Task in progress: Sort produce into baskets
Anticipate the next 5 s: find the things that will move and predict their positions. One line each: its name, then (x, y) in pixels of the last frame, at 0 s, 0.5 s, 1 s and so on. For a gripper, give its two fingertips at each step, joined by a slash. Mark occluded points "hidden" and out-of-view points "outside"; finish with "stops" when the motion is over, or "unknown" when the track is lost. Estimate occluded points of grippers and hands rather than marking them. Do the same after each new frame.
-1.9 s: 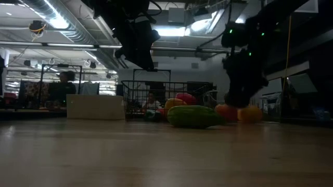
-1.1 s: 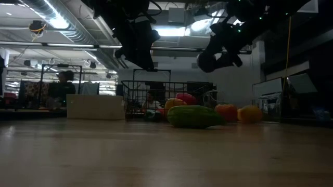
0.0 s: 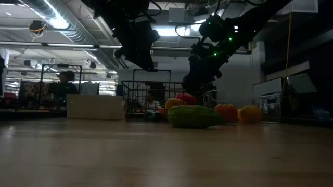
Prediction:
dark purple eggplant: (192, 85) (191, 86) (194, 99) stops
robot's left gripper: (148, 69)/(152, 68) (148, 69)/(152, 68) (148, 69)/(152, 68) (148, 69)/(152, 68) (148, 69)/(153, 68) (150, 68)/(154, 67) (167, 48)/(172, 45) (178, 52)/(185, 48) (204, 57)/(211, 51) (201, 85)/(203, 86) (197, 94)/(198, 96)
robot's right gripper: (186, 81)/(194, 83) (185, 80)/(194, 83) (183, 72)/(191, 73) (203, 43)/(209, 47) (238, 24)/(240, 28) (256, 31)/(255, 38) (254, 39)/(253, 45) (255, 41)/(253, 46) (260, 29)/(258, 41) (269, 46)/(263, 60) (271, 59)/(265, 72)

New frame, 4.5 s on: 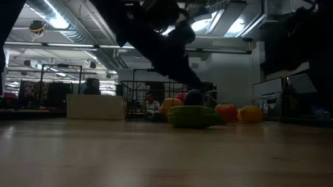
robot's left gripper: (201, 85)/(203, 86) (197, 94)/(198, 96) (197, 94)/(198, 96) (197, 94)/(198, 96) (196, 94)/(198, 96) (197, 94)/(198, 96) (197, 94)/(198, 96) (197, 94)/(198, 96) (197, 94)/(198, 96) (195, 97)/(197, 94) (193, 102)/(194, 99)
robot's right gripper: (269, 46)/(263, 60) (271, 59)/(265, 72) (273, 60)/(263, 74) (277, 44)/(264, 59) (275, 41)/(262, 53) (285, 37)/(264, 50) (275, 42)/(262, 51) (286, 38)/(265, 49) stops

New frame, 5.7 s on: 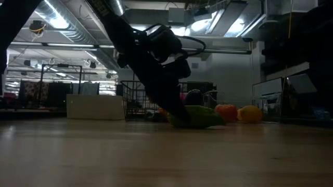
green bitter gourd: (195, 117) (196, 117) (195, 97) (193, 71) (172, 72) (155, 84) (155, 95) (156, 96) (157, 96) (158, 97) (158, 101)
robot's left gripper: (187, 120)/(189, 121) (185, 120)/(187, 124) (187, 120)/(188, 122) (187, 81)/(192, 81) (161, 71)/(169, 71) (146, 88)/(155, 87) (146, 99)/(155, 99) (147, 99)/(156, 99) (149, 100)/(157, 99) (149, 98)/(160, 96) (154, 79)/(163, 75)

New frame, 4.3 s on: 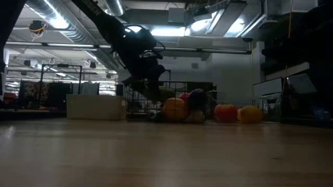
green bitter gourd: (159, 96) (158, 100) (157, 104) stops
robot's left gripper: (151, 97)/(159, 96) (153, 92)/(163, 88) (155, 55)/(162, 48) (155, 34)/(157, 32) (137, 26)/(138, 26) (110, 42)/(110, 42) (97, 46)/(97, 46) (91, 49)/(91, 49) (88, 44)/(88, 44) stops

